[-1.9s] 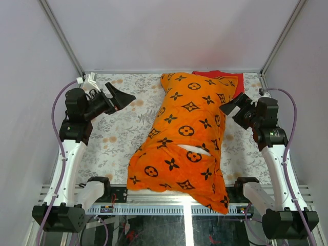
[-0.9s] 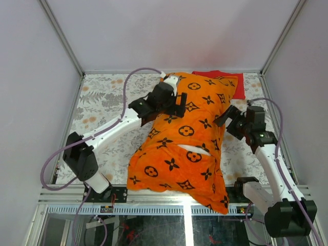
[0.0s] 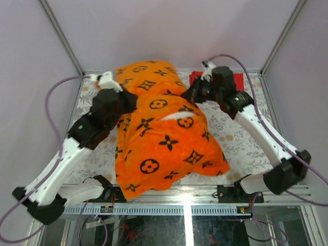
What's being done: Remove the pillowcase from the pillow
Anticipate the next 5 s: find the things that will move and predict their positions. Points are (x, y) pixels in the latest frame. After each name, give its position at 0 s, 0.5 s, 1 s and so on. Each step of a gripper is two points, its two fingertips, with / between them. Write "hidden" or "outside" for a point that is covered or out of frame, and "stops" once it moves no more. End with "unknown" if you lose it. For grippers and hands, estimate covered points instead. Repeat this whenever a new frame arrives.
orange patterned pillowcase: (160, 130) (149, 122) (146, 123) (145, 123) (144, 122) (145, 122) (145, 122) (144, 122) (144, 121) (146, 122) (147, 122)
white pillow: (159, 126) (145, 120) (143, 121) (142, 121) (141, 121) (141, 121) (141, 121) (142, 121) (142, 119) (145, 119) (145, 119)
robot's left gripper: (136, 96)/(136, 96) (121, 115)/(140, 108) (152, 124)/(171, 128) (138, 123)/(157, 123) (136, 126)/(154, 126) (138, 127)/(157, 126) (140, 125)/(158, 124) (157, 119)/(177, 121) (153, 119)/(173, 121) (161, 120)/(180, 124) (201, 155)/(202, 175)
robot's right gripper: (182, 97)/(182, 97) (165, 93)/(179, 93) (190, 138)/(202, 139) (206, 137)/(206, 137) (198, 118)/(212, 121) (191, 129)/(199, 130) (217, 143)/(224, 146) (196, 110)/(212, 113) (193, 122)/(194, 122) (209, 133)/(209, 133) (205, 136)/(205, 136)

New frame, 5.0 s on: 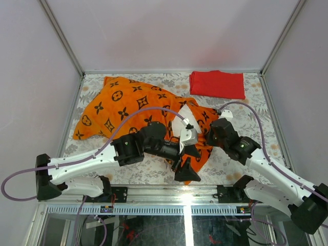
orange patterned pillowcase: (147, 122) (148, 122) (151, 122) (151, 122) (150, 123) (143, 124) (139, 123) (138, 122) (137, 120) (136, 116) (127, 114)
white pillow: (145, 119) (146, 119) (149, 120) (149, 120) (147, 120) (140, 120) (137, 120) (135, 119) (135, 118) (132, 114) (123, 113)
robot's left gripper: (202, 156)/(203, 177) (190, 121)/(206, 130) (183, 127)/(201, 130) (179, 129)/(191, 130) (175, 129)/(176, 129) (157, 127)/(158, 127) (152, 130)/(171, 130) (168, 128)/(169, 129) (167, 126)/(168, 126) (154, 117)/(155, 116) (134, 109)/(135, 109)
robot's right gripper: (206, 136)/(206, 136) (211, 136)/(211, 136) (213, 139)/(213, 139) (213, 141)/(213, 141) (217, 136)/(217, 136) (208, 135)/(221, 137) (194, 138)/(210, 138) (184, 147)/(200, 144) (164, 148)/(178, 144) (176, 149)/(176, 149) (181, 149)/(182, 149)

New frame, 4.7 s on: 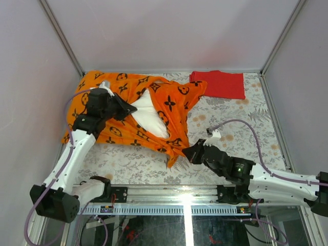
orange patterned pillowcase: (134, 112) (120, 116) (117, 118) (117, 118) (117, 120) (128, 122) stops
white pillow: (130, 111) (116, 115) (114, 116) (115, 117) (115, 119) (125, 120) (126, 120) (126, 120) (126, 121) stops
robot's left gripper: (135, 108)/(135, 108) (130, 108)/(130, 108) (134, 116)/(135, 116) (136, 117)/(137, 116) (143, 121)/(144, 121) (155, 134)/(156, 134) (155, 135)/(155, 135) (159, 133)/(159, 133) (159, 133)/(159, 133) (156, 132)/(157, 132) (153, 134)/(154, 134)
robot's right gripper: (184, 151)/(184, 151) (172, 146)/(186, 143) (146, 142)/(162, 136) (167, 149)/(167, 149) (170, 145)/(187, 141) (192, 83)/(210, 85) (185, 100)/(200, 101) (169, 119)/(183, 114) (177, 140)/(182, 138) (191, 134)/(191, 134) (193, 134)/(197, 135)

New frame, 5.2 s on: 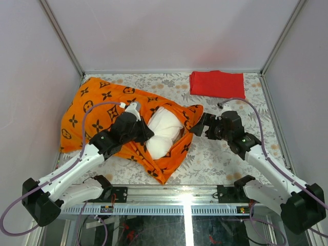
orange patterned pillowcase: (129, 125) (128, 125) (130, 125) (131, 127) (131, 128) (133, 127) (138, 126) (142, 124) stops
white pillow: (127, 123) (127, 123) (128, 124) (130, 126) (130, 127) (132, 126) (136, 123) (140, 121) stops
robot's left gripper: (153, 134)/(154, 134) (154, 135)/(155, 135) (154, 132)/(155, 132) (159, 137)/(159, 137) (164, 141)/(165, 141) (163, 139)/(164, 139) (150, 135)/(151, 135) (172, 137)/(191, 146) (165, 126)/(183, 130) (181, 128)/(199, 135) (175, 132)/(194, 138)
robot's right gripper: (191, 129)/(205, 132) (171, 144)/(186, 141) (196, 133)/(196, 133) (195, 130)/(211, 131) (184, 116)/(199, 117) (192, 120)/(192, 120) (208, 123)/(208, 123) stops

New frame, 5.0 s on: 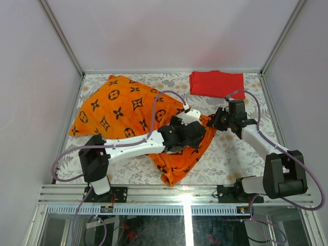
orange patterned pillowcase: (144, 124) (145, 124) (145, 122) (144, 121) (141, 118) (140, 113) (138, 109) (135, 108) (133, 107) (127, 106) (123, 107)
white pillow: (142, 120) (142, 120) (143, 118) (142, 117) (138, 114) (138, 109) (134, 105) (132, 105) (129, 104) (123, 103) (121, 104)
robot's left gripper: (175, 132)/(193, 138) (173, 134)/(191, 139) (172, 130)/(190, 133) (179, 132)/(180, 132) (175, 124)/(176, 125) (178, 104)/(179, 104) (173, 100)/(174, 100) (165, 97)/(166, 97) (158, 96)/(159, 96) (143, 90)/(144, 89) (145, 94)/(146, 94)
robot's right gripper: (208, 125)/(208, 125) (207, 127)/(208, 127) (207, 127)/(208, 127) (206, 129)/(211, 131) (205, 120)/(218, 119) (172, 147)/(186, 141) (174, 142)/(174, 142) (162, 146)/(177, 140) (162, 147)/(162, 147) (168, 154)/(175, 153) (156, 123)/(169, 118)

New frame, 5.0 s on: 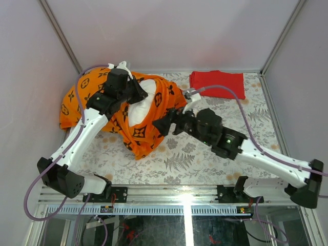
orange patterned pillowcase: (123, 107) (124, 107) (125, 108) (128, 112) (136, 116) (136, 116) (136, 116) (136, 116) (134, 114) (133, 112) (132, 112)
white pillow: (120, 104) (120, 104) (122, 107) (125, 110) (134, 115) (135, 115) (135, 115) (135, 114) (133, 112) (131, 110) (130, 110)
robot's left gripper: (146, 94)/(147, 94) (146, 95)/(147, 95) (147, 98)/(148, 98) (150, 103)/(151, 102) (142, 77)/(142, 77) (165, 109)/(184, 112) (171, 126)/(188, 127) (166, 126)/(183, 127) (170, 126)/(171, 126) (166, 115)/(167, 115) (164, 116)/(165, 116)
robot's right gripper: (153, 122)/(166, 117) (142, 136)/(150, 132) (160, 141)/(160, 141) (168, 148)/(168, 148) (177, 159)/(178, 159) (178, 158)/(179, 158) (180, 158)/(181, 158) (182, 157)/(183, 157) (183, 157)/(184, 157) (182, 161)/(194, 159) (172, 139)/(186, 134)

